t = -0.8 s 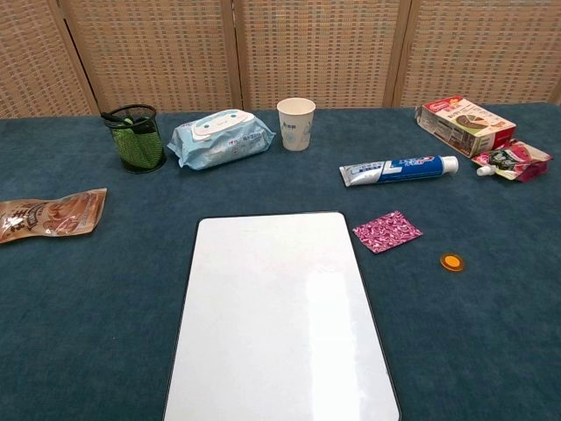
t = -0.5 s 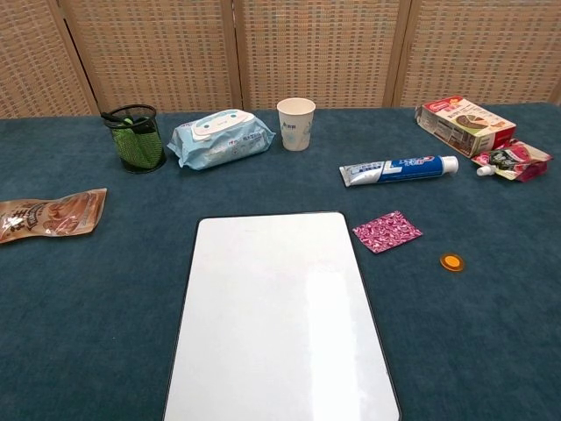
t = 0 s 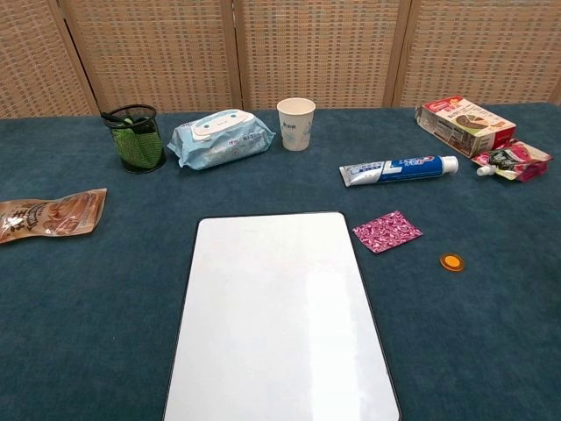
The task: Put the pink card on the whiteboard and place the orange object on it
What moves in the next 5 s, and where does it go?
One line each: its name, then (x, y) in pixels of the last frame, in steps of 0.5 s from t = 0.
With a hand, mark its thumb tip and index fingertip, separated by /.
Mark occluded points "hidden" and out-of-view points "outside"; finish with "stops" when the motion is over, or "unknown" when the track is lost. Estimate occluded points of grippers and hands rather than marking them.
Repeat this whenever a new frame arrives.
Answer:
pink patterned card: (387, 232) (387, 232) (387, 232) (387, 232) (383, 231) (350, 215) (302, 240) (283, 276) stops
robot hand: outside (437, 207)/(386, 152) (420, 229)/(372, 182) (407, 250)/(363, 209) (403, 246)/(371, 214) (370, 228)/(346, 199) (321, 242)/(283, 186) (325, 245)/(273, 173) (422, 232)/(390, 191) (463, 256)/(438, 229) (470, 275)/(446, 250)

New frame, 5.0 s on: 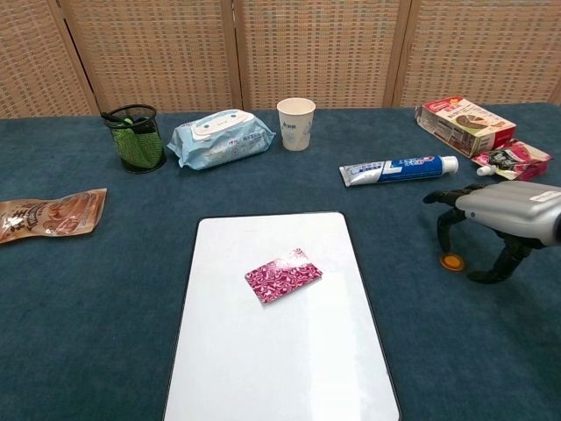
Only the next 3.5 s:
round orange magnet: (451, 262) (450, 262) (451, 265) (437, 261) (348, 232) (277, 259) (284, 269) (284, 269)
robot hand: (470, 276)/(446, 251) (469, 277)/(448, 253) (460, 275)/(446, 254) (446, 272)/(433, 252) (356, 243)/(345, 224) (286, 269)/(275, 250) (293, 277)/(270, 245) (314, 239)/(287, 200)

